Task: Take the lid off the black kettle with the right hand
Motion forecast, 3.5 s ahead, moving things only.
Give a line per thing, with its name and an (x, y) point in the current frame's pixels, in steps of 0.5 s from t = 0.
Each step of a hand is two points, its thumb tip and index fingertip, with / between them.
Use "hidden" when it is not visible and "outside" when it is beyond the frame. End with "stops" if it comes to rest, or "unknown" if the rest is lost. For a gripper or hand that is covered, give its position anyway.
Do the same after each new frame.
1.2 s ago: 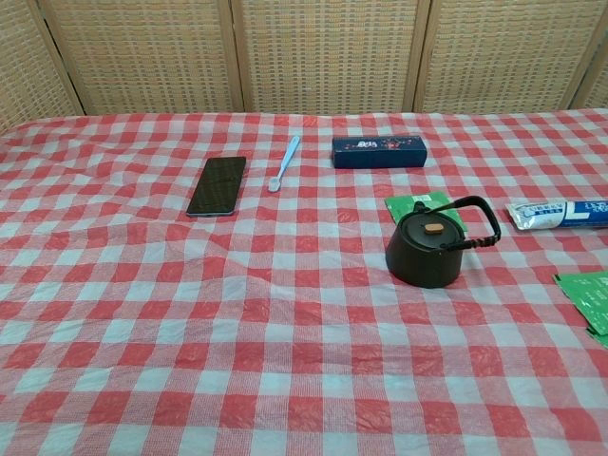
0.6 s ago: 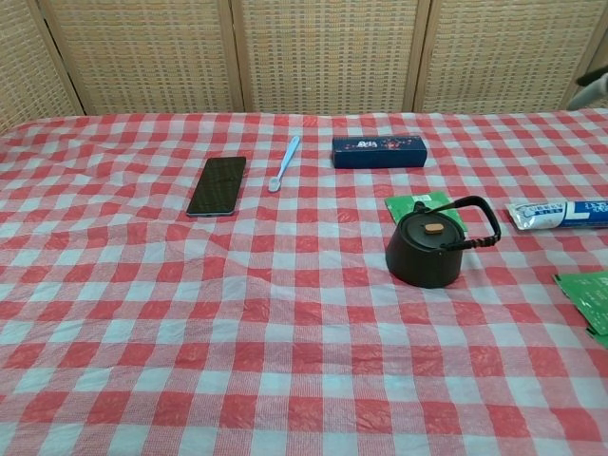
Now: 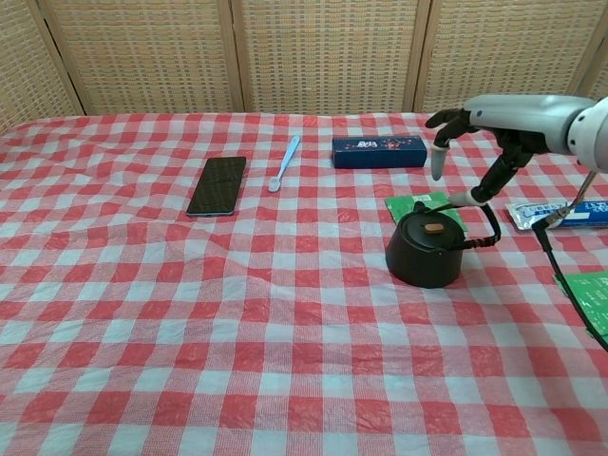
black kettle lid with wooden knob: (431, 231) (431, 231) (431, 231) (432, 230) (422, 209) (382, 218) (343, 251) (354, 262)
five-fingered robot hand: (450, 199)/(436, 178) (433, 215)/(423, 200) (433, 230)/(424, 216) (434, 232)/(428, 220) (424, 209)/(420, 199) (385, 218)/(381, 207) (346, 253)/(332, 227) (363, 264)/(311, 181)

